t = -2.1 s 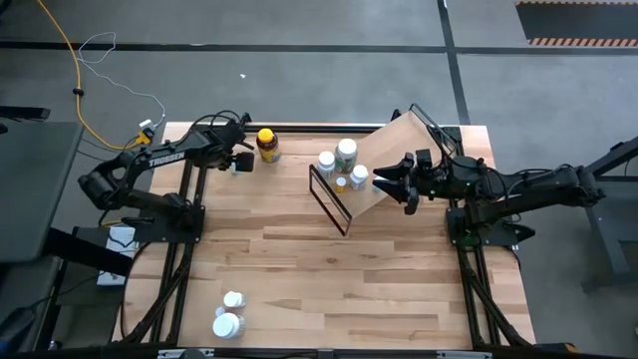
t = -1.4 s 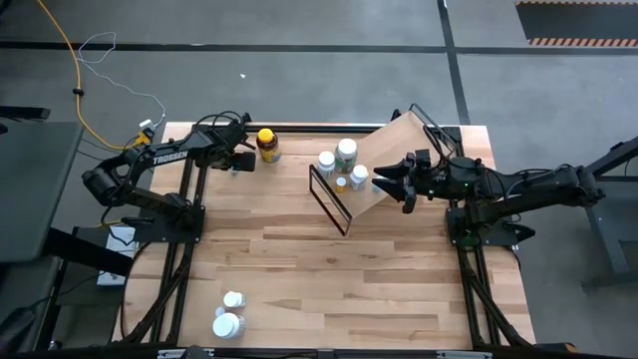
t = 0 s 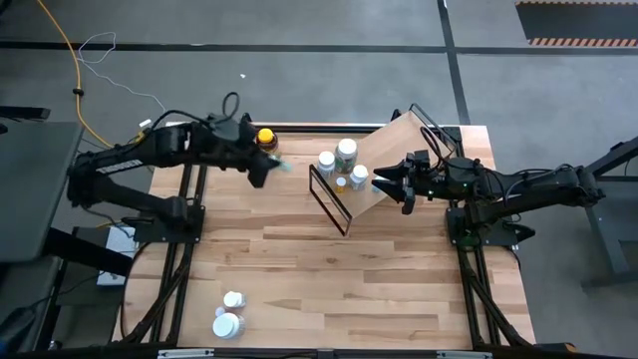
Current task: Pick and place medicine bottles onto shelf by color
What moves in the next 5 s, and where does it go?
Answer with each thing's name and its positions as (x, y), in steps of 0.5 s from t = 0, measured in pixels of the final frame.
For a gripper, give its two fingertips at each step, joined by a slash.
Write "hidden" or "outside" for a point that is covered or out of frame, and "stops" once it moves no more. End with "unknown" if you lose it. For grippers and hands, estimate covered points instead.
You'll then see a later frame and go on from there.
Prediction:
small teal bottle with white cap: (282, 165) (320, 184) hidden (348, 197) stops
robot's left gripper: (277, 159)/(280, 163) (319, 180)/(321, 188) (334, 179)/(337, 187) (347, 192)/(349, 200) (347, 189)/(348, 197) (344, 192)/(345, 200) (343, 193)/(345, 201) (343, 193)/(344, 203) (343, 192)/(344, 204) (327, 172)/(328, 185) (274, 165)/(276, 175)

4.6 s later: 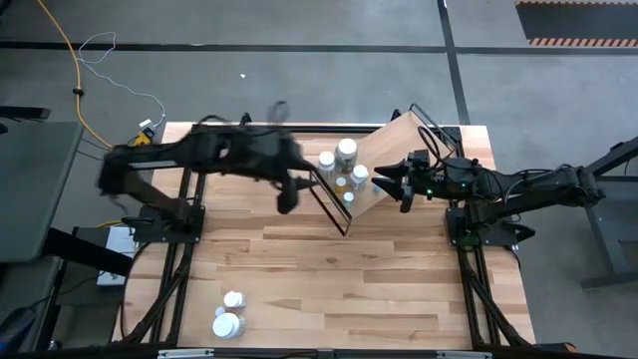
amber bottle with yellow cap: hidden hidden (268, 146) (268, 146) (268, 146) (268, 146) (268, 146) (272, 137) (276, 127) (289, 115) (318, 106)
robot's left gripper: (316, 168)/(318, 181) (264, 167)/(265, 177) (254, 168)/(254, 179) (258, 162)/(260, 178) (246, 125)/(265, 133) (255, 130)/(273, 134) (256, 133)/(274, 138) (257, 132)/(273, 138) (265, 135)/(275, 139) (263, 89)/(273, 95) (311, 85)/(322, 94)
robot's right gripper: (372, 179)/(374, 170) (372, 180)/(374, 171) (372, 180)/(374, 171) (371, 181)/(374, 171) (371, 183)/(373, 172) (371, 183)/(373, 172) (371, 183)/(373, 172) (371, 183)/(373, 172) (371, 183)/(373, 172) (373, 179)/(374, 168) (395, 157)/(393, 144)

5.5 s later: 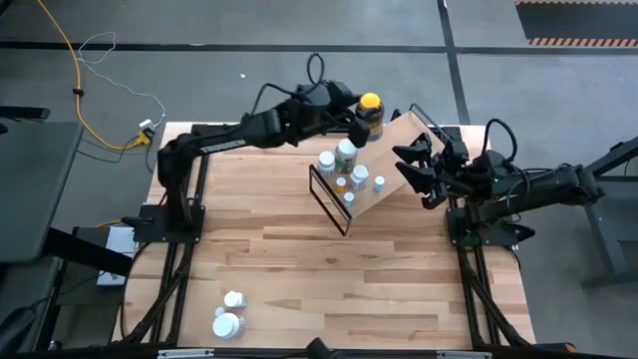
amber bottle with yellow cap: (370, 117) (373, 133) (376, 149) stops
robot's left gripper: (364, 96)/(374, 107) (376, 116)/(384, 126) (378, 126)/(387, 137) (373, 121)/(381, 133) (321, 145)/(324, 158) (263, 186)/(262, 194) (259, 180)/(258, 191) (259, 171)/(257, 195) (261, 221)/(257, 243) (235, 274)/(229, 298) (234, 283)/(229, 306)
robot's right gripper: (397, 163)/(393, 149) (395, 165)/(392, 152) (393, 167)/(390, 153) (393, 167)/(390, 153) (387, 172)/(384, 158) (385, 173)/(383, 159) (384, 174)/(382, 161) (383, 175)/(381, 161) (382, 176)/(381, 162) (379, 179)/(378, 166) (378, 180)/(377, 167)

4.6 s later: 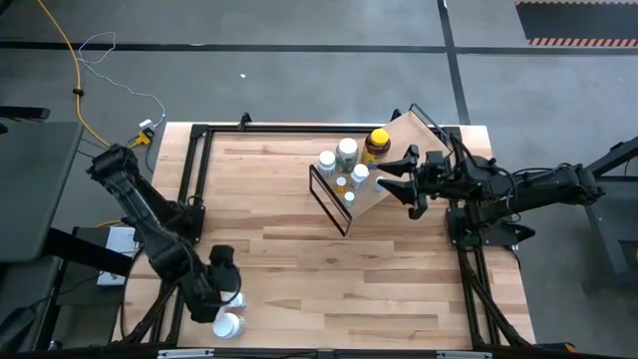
medium white medicine bottle: (235, 300) (235, 300) (235, 300) (235, 300) (235, 300) (239, 293) (255, 261) (287, 233) (312, 210) (313, 209) (322, 206)
robot's left gripper: (235, 279)/(229, 303) (234, 283)/(228, 307) (232, 286)/(226, 309) (235, 287)/(230, 309) (238, 286)/(234, 303) (237, 284)/(235, 297) (254, 249)/(252, 262) (287, 214)/(284, 229) (308, 201)/(305, 217) (309, 201)/(306, 217) (317, 197)/(315, 212)
robot's right gripper: (378, 180)/(377, 167) (378, 180)/(377, 167) (378, 181)/(377, 167) (378, 181)/(377, 167) (378, 181)/(377, 167) (378, 180)/(377, 167) (378, 180)/(376, 168) (351, 209)/(349, 195) (333, 219)/(330, 205) (336, 217)/(333, 194) (334, 217)/(331, 193)

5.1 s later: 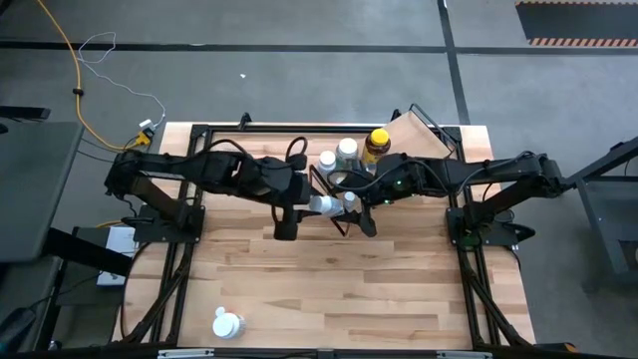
medium white medicine bottle: (326, 205) (332, 207) (332, 206) (343, 203) (390, 194) (399, 175) (407, 156) (406, 148) (405, 141) (401, 140) (399, 143)
robot's left gripper: (322, 198)/(320, 213) (327, 200)/(325, 215) (328, 200)/(326, 215) (320, 196)/(317, 216) (290, 158)/(292, 177) (279, 147)/(280, 162) stops
robot's right gripper: (332, 219)/(330, 195) (327, 221)/(324, 199) (327, 217)/(325, 206) (338, 213)/(336, 201) (385, 205)/(386, 195) (397, 158)/(403, 150) (397, 156)/(404, 151) (401, 144)/(408, 141) (397, 139)/(404, 136) (391, 142)/(398, 138) (388, 145)/(397, 140)

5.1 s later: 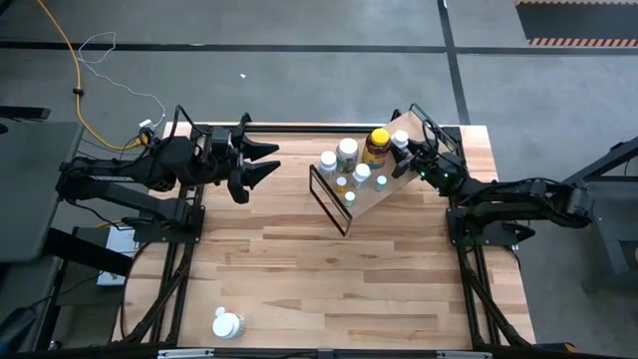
robot's left gripper: (279, 147)/(280, 161) (279, 147)/(280, 162) (279, 146)/(280, 162) (279, 152)/(279, 167) (272, 158)/(271, 174) (273, 158)/(271, 173) (271, 224)/(265, 239) (235, 301)/(231, 320) (222, 316)/(218, 337) (223, 313)/(218, 340) (226, 310)/(221, 343)
robot's right gripper: (388, 146)/(397, 140) (385, 151)/(397, 143) (392, 155)/(403, 147) (404, 165)/(411, 158) (407, 161)/(402, 150) (385, 176)/(383, 160) (384, 177)/(382, 162) (382, 180)/(381, 164) stops

